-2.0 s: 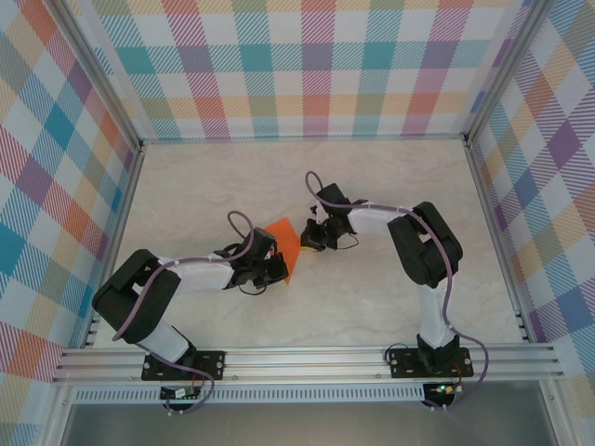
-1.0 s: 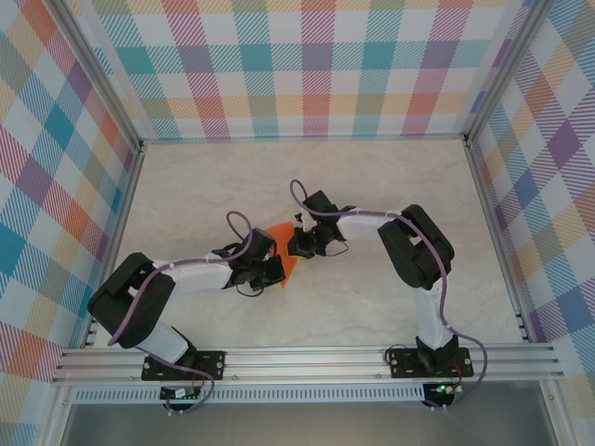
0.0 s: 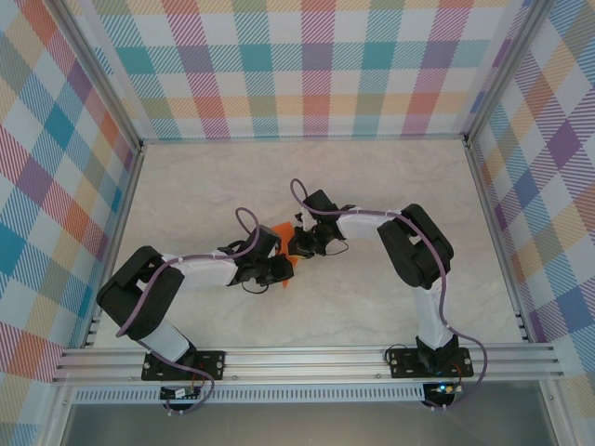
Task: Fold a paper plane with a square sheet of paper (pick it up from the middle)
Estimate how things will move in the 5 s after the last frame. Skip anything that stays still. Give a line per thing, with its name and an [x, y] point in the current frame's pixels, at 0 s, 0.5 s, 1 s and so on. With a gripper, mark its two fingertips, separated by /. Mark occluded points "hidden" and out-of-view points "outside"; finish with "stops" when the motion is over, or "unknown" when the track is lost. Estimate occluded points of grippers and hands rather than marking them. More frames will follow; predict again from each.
robot's left gripper: [288, 275]/[292, 274] [289, 279]/[290, 279] [291, 284]/[292, 284] [290, 294]/[291, 294] [291, 280]/[291, 279] [289, 283]/[289, 283] [289, 284]/[289, 283] [285, 286]/[288, 286] [253, 271]/[269, 265] [247, 274]/[264, 266] [251, 276]/[269, 269]
robot's right gripper: [289, 256]/[289, 256] [289, 256]/[289, 256] [288, 257]/[289, 257] [289, 257]/[289, 257] [289, 256]/[289, 256] [288, 254]/[289, 254] [293, 257]/[293, 257] [305, 237]/[307, 238] [288, 228]/[294, 229] [274, 230]/[283, 230] [291, 232]/[301, 232]

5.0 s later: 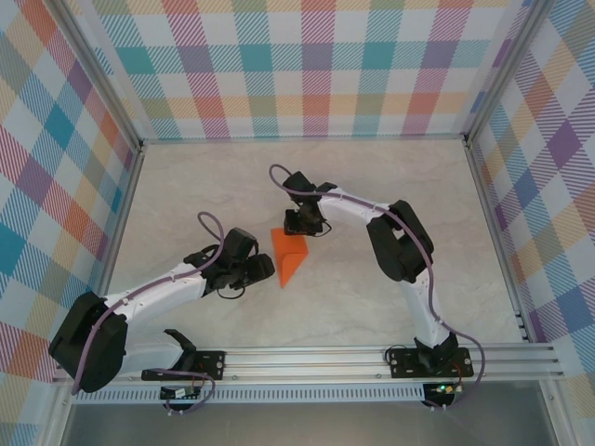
orange folded paper: [288, 252] [293, 249] [292, 248] [292, 248] [293, 249] [295, 249] [311, 245] [313, 243] [325, 246] [322, 255] [322, 257]
robot's left gripper: [251, 276]/[268, 269] [274, 272]/[285, 270] [277, 260]/[282, 259] [275, 262]/[278, 261] [276, 262]/[279, 261] [274, 262]/[281, 261] [277, 256]/[292, 254] [275, 254]/[291, 254] [275, 254]/[291, 253] [286, 263]/[304, 266] [299, 271]/[312, 280]
robot's right gripper: [291, 232]/[300, 232] [308, 233]/[326, 236] [310, 243]/[330, 247] [300, 252]/[314, 256] [293, 258]/[303, 261] [298, 257]/[298, 257] [316, 258]/[316, 258] [316, 248]/[316, 248] [320, 242]/[320, 242] [320, 255]/[320, 255] [324, 265]/[324, 265]

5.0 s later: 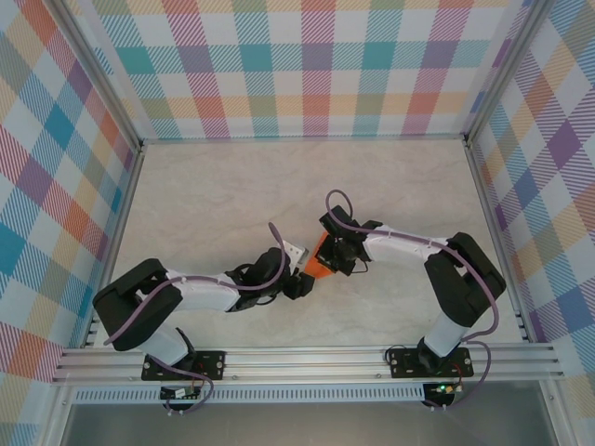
orange folded paper: [322, 257] [323, 259] [324, 259] [325, 259] [323, 260] [318, 258] [315, 255] [312, 253] stops
robot's left gripper: [299, 271]/[312, 279] [311, 271]/[319, 279] [313, 273]/[318, 280] [314, 277]/[315, 278] [313, 278]/[313, 278] [308, 271]/[308, 271] [305, 268]/[305, 268] [302, 267]/[302, 267] [301, 265]/[301, 265] [299, 265]/[303, 264] [289, 266]/[296, 264]
robot's right gripper: [324, 264]/[324, 264] [324, 266]/[324, 266] [323, 266]/[324, 266] [321, 249]/[333, 259] [330, 252]/[342, 258] [320, 257]/[327, 260] [314, 258]/[320, 260] [312, 258]/[317, 259] [309, 255]/[317, 258] stops

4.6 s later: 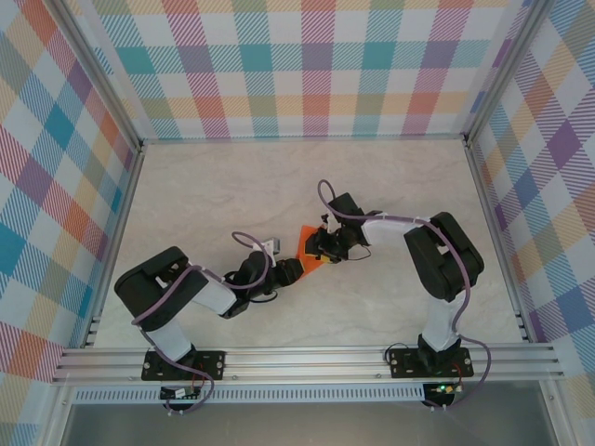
robot's left gripper: [296, 266]/[302, 264] [287, 265]/[295, 262] [291, 262]/[298, 261] [302, 266]/[303, 266] [299, 264]/[300, 264] [299, 264]/[299, 264] [299, 265]/[299, 265] [294, 252]/[296, 251] [301, 260]/[302, 260] stops

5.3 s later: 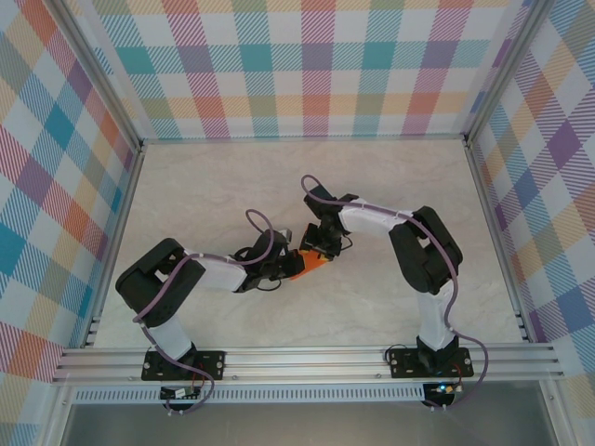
robot's right gripper: [307, 252]/[320, 257] [310, 236]/[312, 236] [305, 254]/[305, 254] [307, 253]/[307, 253] [311, 249]/[311, 249] [314, 243]/[314, 243] [316, 241]/[316, 241] [320, 237]/[320, 237] [325, 232]/[325, 232] [338, 220]/[338, 220] [330, 229]/[330, 229]

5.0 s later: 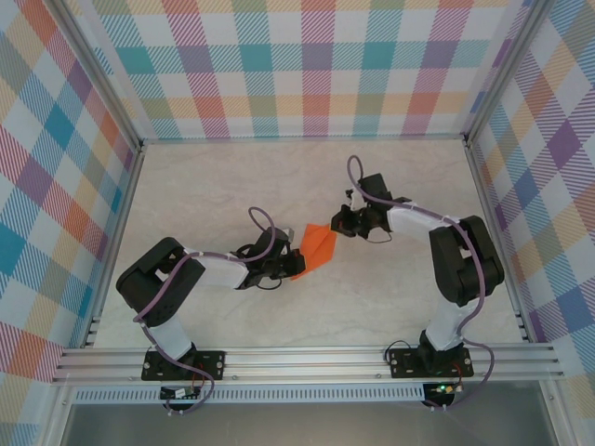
robot's left gripper: [304, 265]/[304, 265] [303, 267]/[303, 267] [299, 262]/[303, 261] [302, 269]/[307, 268] [299, 273]/[303, 271] [299, 273]/[303, 271] [296, 269]/[301, 267] [297, 273]/[300, 273] [295, 276]/[296, 275] [292, 282]/[292, 282] [290, 283]/[291, 283]
robot's right gripper: [331, 229]/[331, 229] [312, 251]/[312, 251] stops

